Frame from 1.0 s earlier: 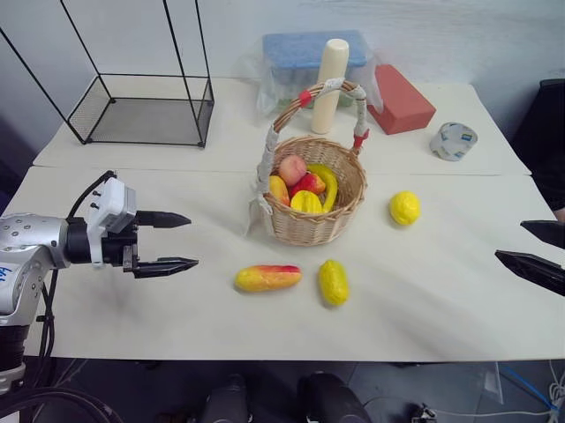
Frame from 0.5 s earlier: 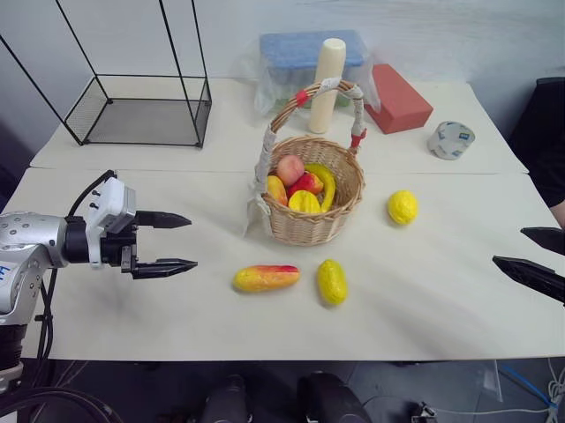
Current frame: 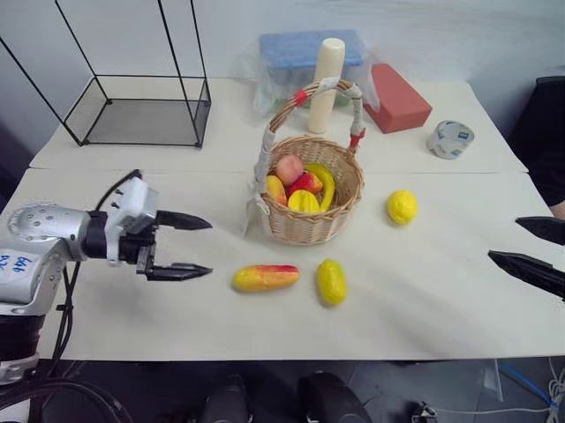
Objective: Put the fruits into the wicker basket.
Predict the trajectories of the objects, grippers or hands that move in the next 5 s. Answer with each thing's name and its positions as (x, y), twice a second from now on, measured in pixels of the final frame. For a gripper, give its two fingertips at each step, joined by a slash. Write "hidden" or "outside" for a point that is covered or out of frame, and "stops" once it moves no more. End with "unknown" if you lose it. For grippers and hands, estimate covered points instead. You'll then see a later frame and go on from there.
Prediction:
yellow-red mango: (267, 278) (272, 278) (276, 257) (269, 207) (297, 205) (318, 204) (319, 204) (318, 203) (313, 202) stops
oblong yellow fruit: (333, 282) (333, 282) (333, 282) (333, 282) (333, 282) (330, 279) (331, 279) (323, 278) (344, 194) (309, 174) (292, 169)
left gripper: (212, 226)/(213, 271) (259, 266)/(255, 305) (259, 254)/(261, 280) (248, 213)/(255, 237) (268, 194)/(287, 218) (279, 184)/(300, 214) (258, 223)/(252, 268) (252, 230)/(237, 282) (266, 189)/(260, 239) (271, 186)/(268, 236) (280, 186)/(276, 237)
right gripper: (515, 220)/(487, 253) (420, 249)/(410, 306) (416, 247)/(403, 302) (426, 235)/(408, 287) (431, 224)/(407, 273) (434, 217)/(406, 263) (368, 250)/(343, 283) (328, 271)/(308, 292) (350, 196)/(332, 212) (324, 158)/(300, 179) (448, 192)/(412, 211)

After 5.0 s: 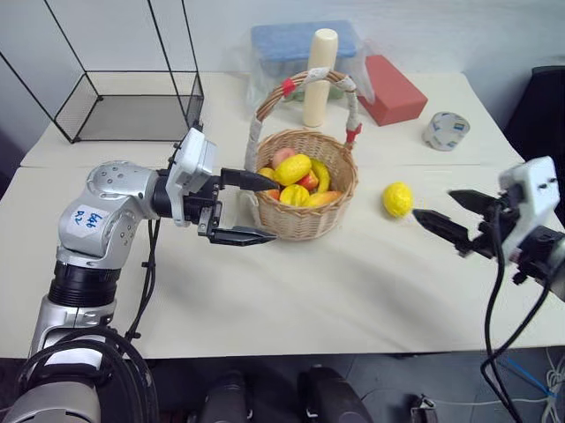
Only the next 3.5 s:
yellow-red mango: (313, 200) (313, 200) (312, 200) (309, 199) (307, 199) (307, 198) (379, 211) (450, 223)
oblong yellow fruit: (292, 169) (292, 169) (290, 168) (288, 168) (284, 168) (282, 168) (359, 175) (436, 182)
yellow lemon: (397, 200) (397, 200) (403, 193) (349, 141) (330, 156) (320, 167) (400, 181) (480, 195)
wicker basket: (304, 173) (304, 173) (301, 172) (298, 172) (295, 171) (295, 171) (372, 177) (449, 184)
left gripper: (280, 186)/(276, 237) (301, 176)/(298, 231) (293, 172)/(293, 225) (253, 156)/(262, 204) (257, 154)/(267, 201) (260, 151)/(272, 198) (268, 156)/(278, 203) (277, 162)/(285, 208)
right gripper: (448, 192)/(412, 211) (420, 181)/(388, 189) (407, 182)/(384, 197) (351, 141)/(327, 154) (355, 133)/(325, 146) (352, 117)/(320, 128) (432, 134)/(410, 143) (512, 150)/(501, 159)

